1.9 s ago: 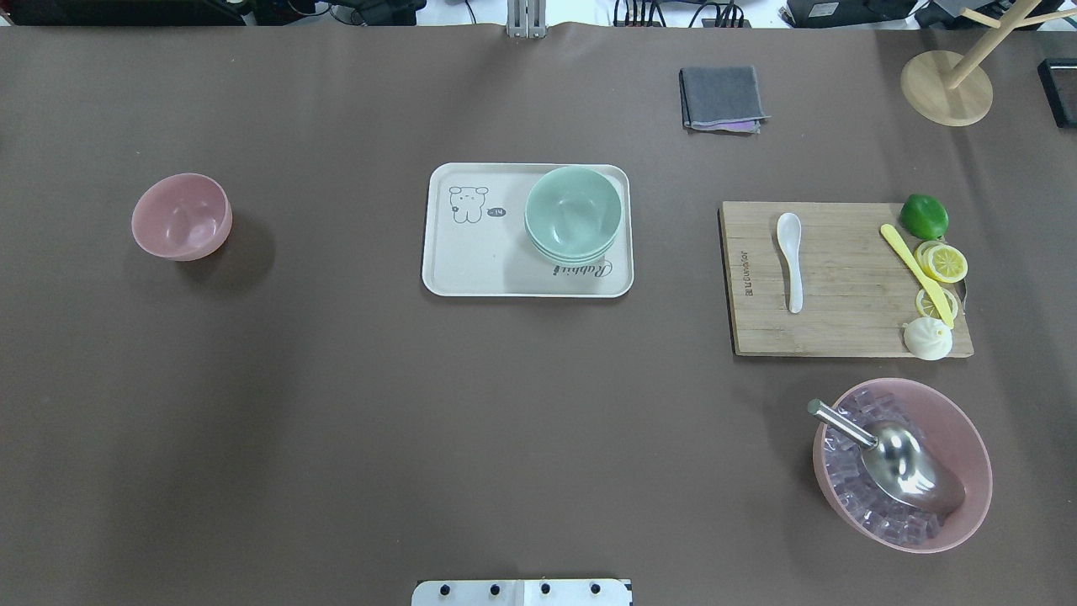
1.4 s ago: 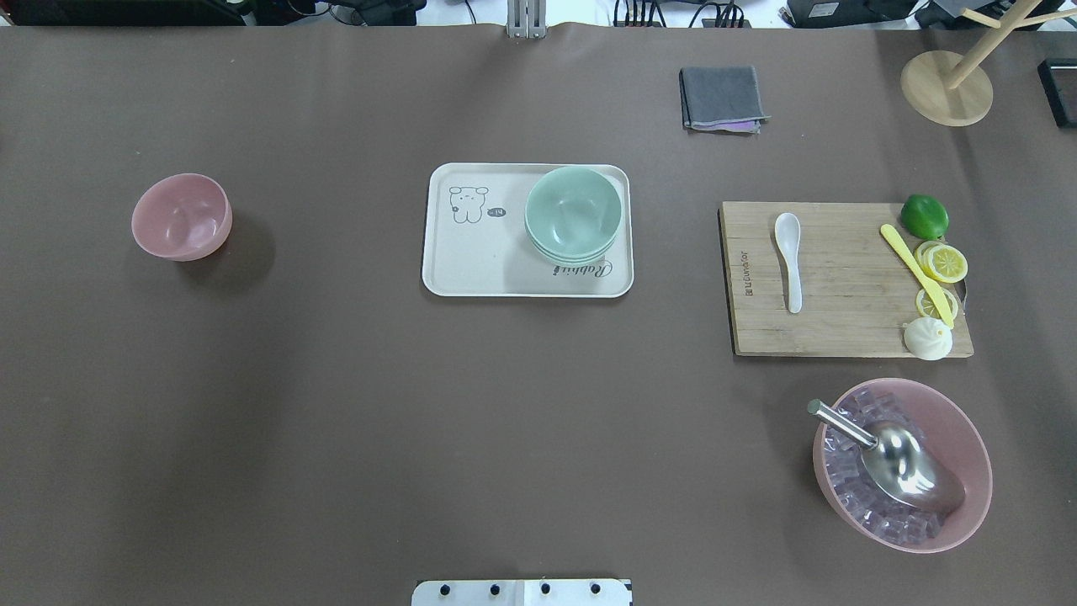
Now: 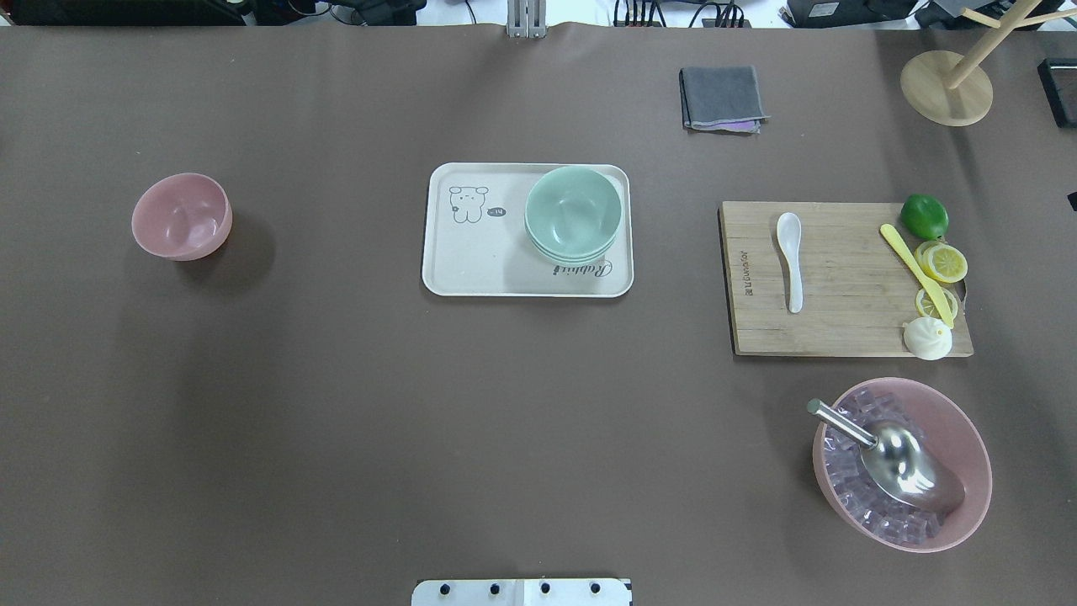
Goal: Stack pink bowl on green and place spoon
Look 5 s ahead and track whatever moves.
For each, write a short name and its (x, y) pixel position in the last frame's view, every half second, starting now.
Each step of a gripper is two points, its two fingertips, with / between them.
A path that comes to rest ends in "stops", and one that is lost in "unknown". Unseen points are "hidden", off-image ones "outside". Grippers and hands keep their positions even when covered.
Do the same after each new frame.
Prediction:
small pink bowl: (182, 217) (182, 217) (182, 217) (183, 218) (193, 213) (224, 178) (313, 142) (466, 169) (545, 183) (566, 200) (574, 197)
robot's left gripper: outside (43, 183)/(102, 189) (109, 212)/(159, 221) (144, 223)/(170, 228) (156, 214)/(159, 215) (186, 183)/(188, 183) (260, 145)/(263, 145) (415, 185)/(418, 184) (496, 199)/(498, 198) (517, 216)/(519, 216) (526, 213)/(529, 212)
robot's right gripper: (1059, 204)/outside (1035, 206)/outside stops

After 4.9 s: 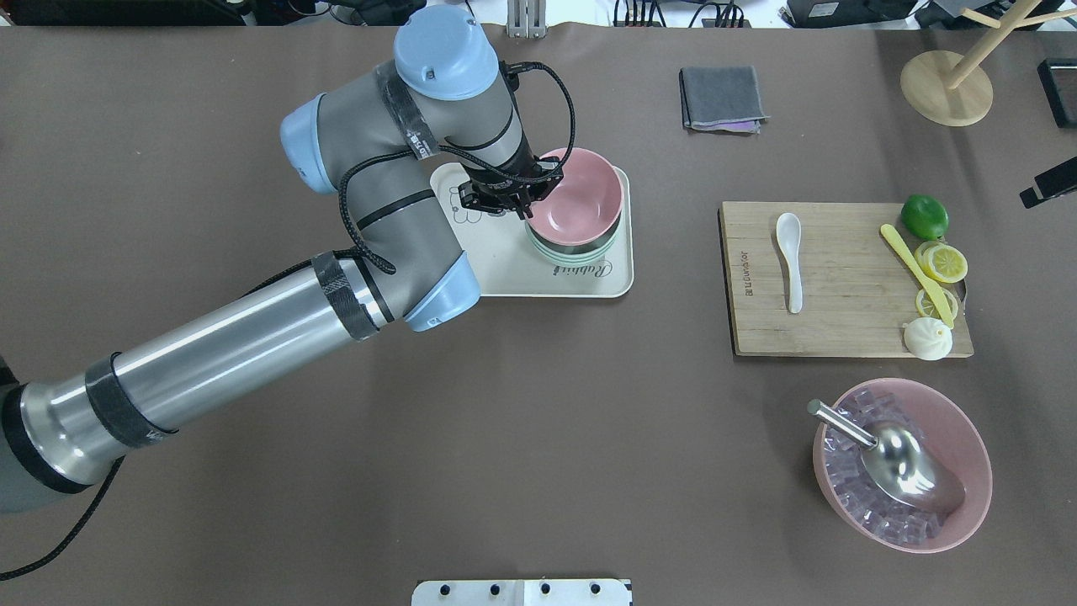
robot's left gripper: (527, 214)/(529, 213) (526, 212)/(529, 212) (532, 224)/(534, 223) (534, 224)/(537, 224) (528, 222)/(551, 217) (480, 201)/(541, 188) (297, 159)/(353, 153) (67, 143)/(115, 149) outside outside outside
robot's right gripper: (1031, 201)/outside (1031, 201)/outside (1031, 201)/outside (1031, 201)/outside (1031, 201)/outside (1018, 194)/outside (946, 189)/(1007, 185) (837, 218)/(899, 225) (782, 255)/(841, 263) (776, 279)/(812, 282) (779, 282)/(811, 284)

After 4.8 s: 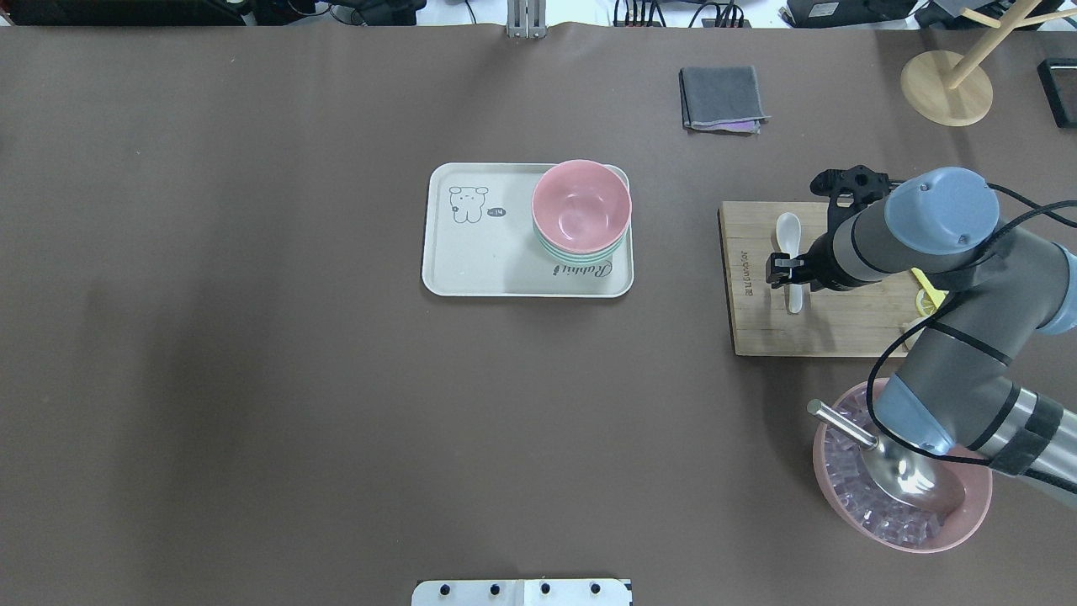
white soup spoon: (791, 258) (791, 258) (762, 233) (709, 188) (664, 152) (572, 171) (546, 187) (566, 204) (573, 212) (577, 222) (581, 232)
robot's right gripper: (777, 281)/(812, 284) (780, 283)/(810, 285) (779, 277)/(791, 278) (714, 216)/(726, 218) (641, 174)/(653, 177) (557, 190)/(569, 193) (541, 213)/(553, 216) (565, 224)/(577, 227) (573, 230)/(585, 232) (565, 233)/(599, 238) (576, 203)/(640, 213)

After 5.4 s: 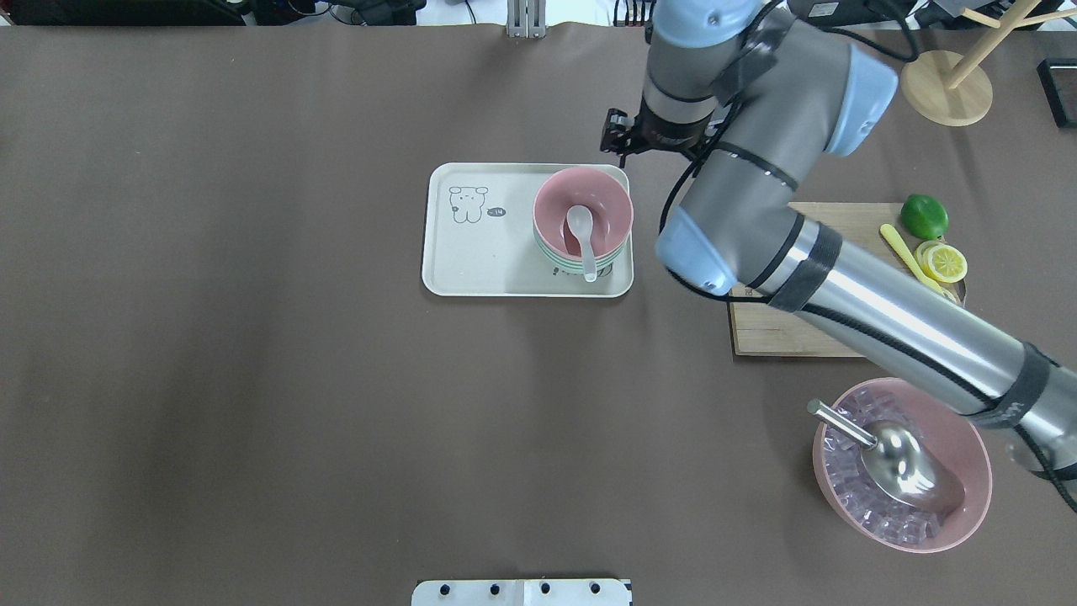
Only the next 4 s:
robot's right gripper: (628, 162)/(694, 171) (783, 117)/(852, 119) (1033, 145)/outside outside outside outside outside outside outside

